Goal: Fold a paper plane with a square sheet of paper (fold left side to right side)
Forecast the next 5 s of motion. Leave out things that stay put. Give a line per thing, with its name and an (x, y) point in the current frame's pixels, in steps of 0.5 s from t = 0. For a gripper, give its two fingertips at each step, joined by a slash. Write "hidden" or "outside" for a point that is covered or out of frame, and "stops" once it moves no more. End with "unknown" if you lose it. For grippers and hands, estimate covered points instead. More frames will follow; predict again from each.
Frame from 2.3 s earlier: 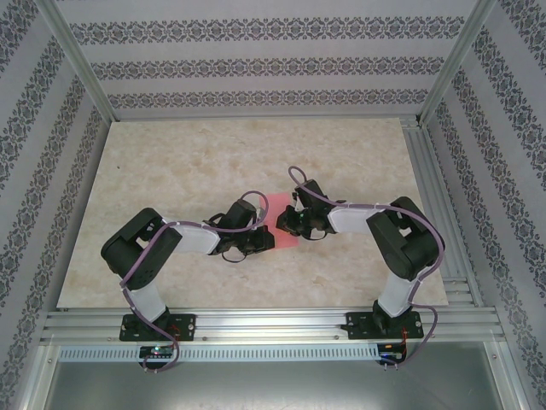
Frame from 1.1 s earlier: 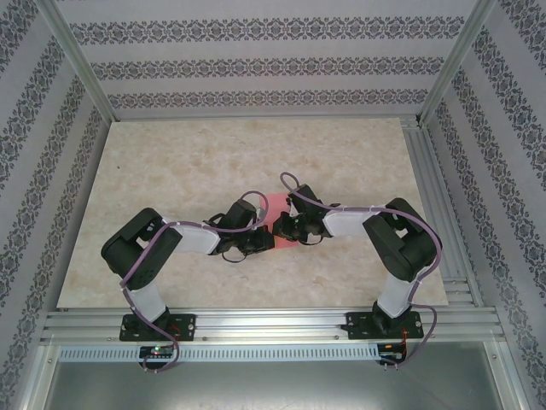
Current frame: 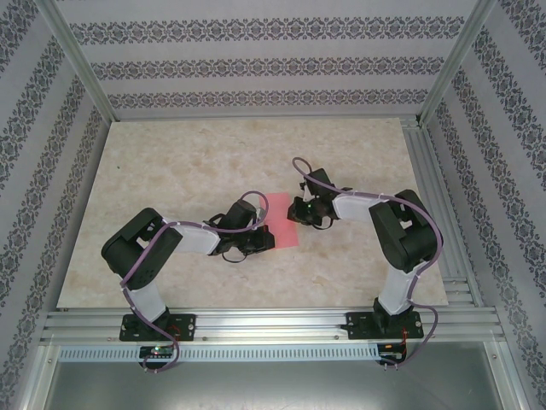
robot's left gripper: (274, 246)/(274, 246) (274, 246)/(275, 246) (274, 246)/(275, 246) (274, 246)/(275, 246) (275, 247)/(275, 246) (275, 246)/(276, 246) (275, 246)/(276, 246) (275, 246)/(276, 246) (275, 246)/(276, 245) (280, 236)/(281, 236) (280, 239)/(281, 239)
robot's right gripper: (289, 218)/(291, 219) (297, 210)/(300, 211) (278, 232)/(281, 233) (272, 234)/(274, 235) (273, 235)/(274, 236) (284, 226)/(284, 227) (294, 216)/(295, 216) (285, 216)/(286, 216) (281, 224)/(282, 225) stops

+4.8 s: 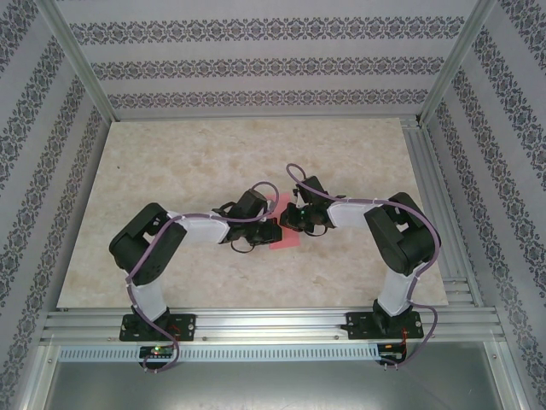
robot's left gripper: (280, 238)/(281, 238) (279, 241)/(280, 241) (274, 246)/(275, 246) (268, 252)/(269, 252) (261, 238)/(266, 237) (262, 229)/(270, 227) (264, 226)/(271, 223) (267, 225)/(273, 223) (274, 221)/(275, 221) (268, 222)/(269, 222) (268, 222)/(269, 221)
robot's right gripper: (281, 224)/(282, 225) (281, 225)/(282, 225) (281, 225)/(282, 226) (280, 226)/(282, 226) (281, 218)/(288, 220) (302, 215)/(311, 219) (304, 218)/(313, 222) (304, 219)/(312, 223) (298, 220)/(306, 224) (287, 221)/(293, 226) (279, 218)/(286, 223)

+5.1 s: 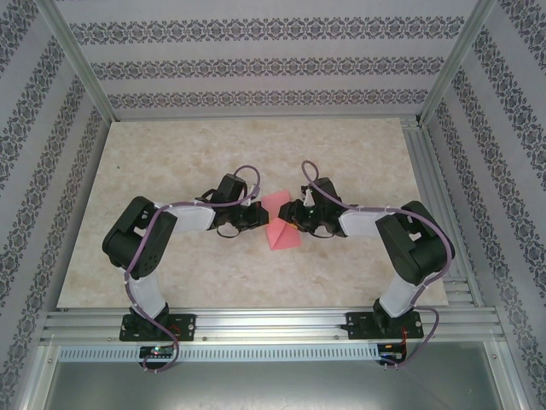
pink sheet of paper: (281, 221) (281, 220) (281, 218) (282, 208) (287, 175) (284, 169) (282, 163) (276, 165) (267, 181) (264, 201) (266, 209)
robot's left gripper: (268, 222)/(269, 221) (265, 221)/(269, 220) (254, 215)/(263, 212) (240, 211)/(258, 202) (256, 192)/(265, 182) (270, 188)/(275, 181) (273, 183)/(275, 181) (272, 186)/(273, 186) (252, 202)/(253, 202) (257, 219)/(259, 222) (270, 221)/(281, 230)
robot's right gripper: (278, 216)/(285, 221) (277, 217)/(282, 220) (277, 217)/(278, 218) (281, 202)/(281, 202) (288, 175)/(288, 175) (283, 165)/(283, 165) (281, 162)/(281, 162) (285, 167)/(289, 171) (341, 194)/(355, 202) (365, 209)/(379, 219) (362, 210)/(375, 220)

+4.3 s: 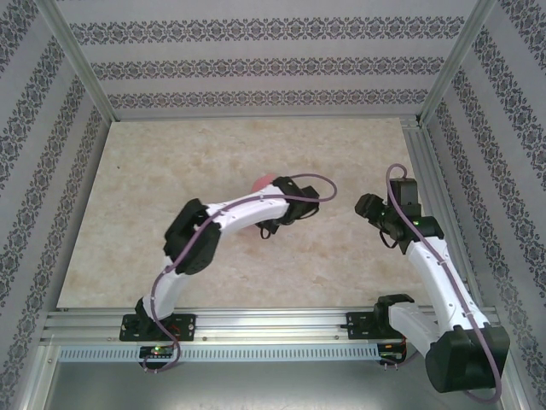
pink sheet of paper: (264, 197) (265, 206) (267, 214) stops
robot's left gripper: (249, 216)/(249, 216) (264, 221)/(272, 229) (253, 208)/(270, 213) (233, 215)/(249, 211) (237, 210)/(253, 206) (241, 217)/(258, 212) (244, 221)/(260, 215) (246, 221)/(260, 215) (249, 220)/(261, 214) (254, 218)/(264, 213) (260, 215)/(261, 215)
robot's right gripper: (361, 205)/(375, 215) (369, 211)/(384, 222) (327, 210)/(340, 218) (265, 191)/(280, 196) (266, 195)/(281, 200) stops

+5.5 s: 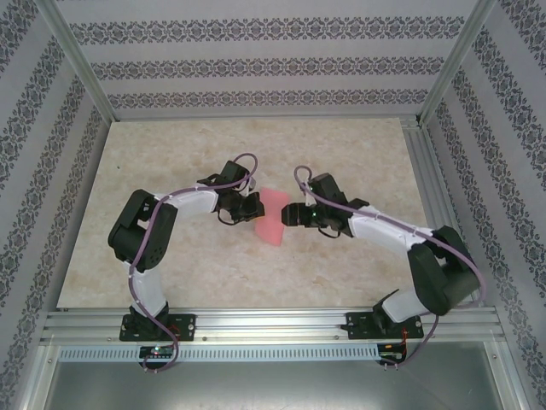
robot's left gripper: (262, 216)/(263, 216) (265, 219)/(265, 219) (265, 220)/(265, 219) (264, 221)/(266, 220) (251, 220)/(266, 214) (260, 202)/(267, 199) (272, 209)/(278, 207) (275, 209)/(280, 208) stops
robot's right gripper: (283, 217)/(300, 217) (266, 254)/(282, 241) (254, 245)/(267, 232) (261, 240)/(261, 240) (260, 243)/(260, 243) (265, 244)/(265, 244) (264, 243)/(264, 243) (272, 239)/(272, 239) (281, 237)/(281, 237) stops

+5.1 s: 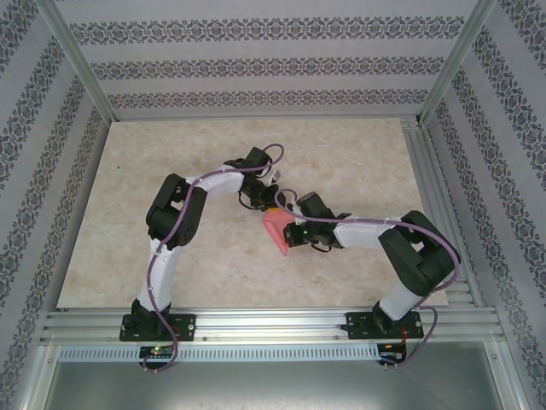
robot's left gripper: (279, 210)/(283, 209) (279, 210)/(283, 209) (279, 210)/(283, 209) (279, 210)/(284, 209) (279, 210)/(284, 209) (276, 210)/(285, 208) (262, 194)/(271, 192) (265, 222)/(271, 219) (276, 223)/(281, 221) (278, 228)/(283, 226) (275, 230)/(280, 228)

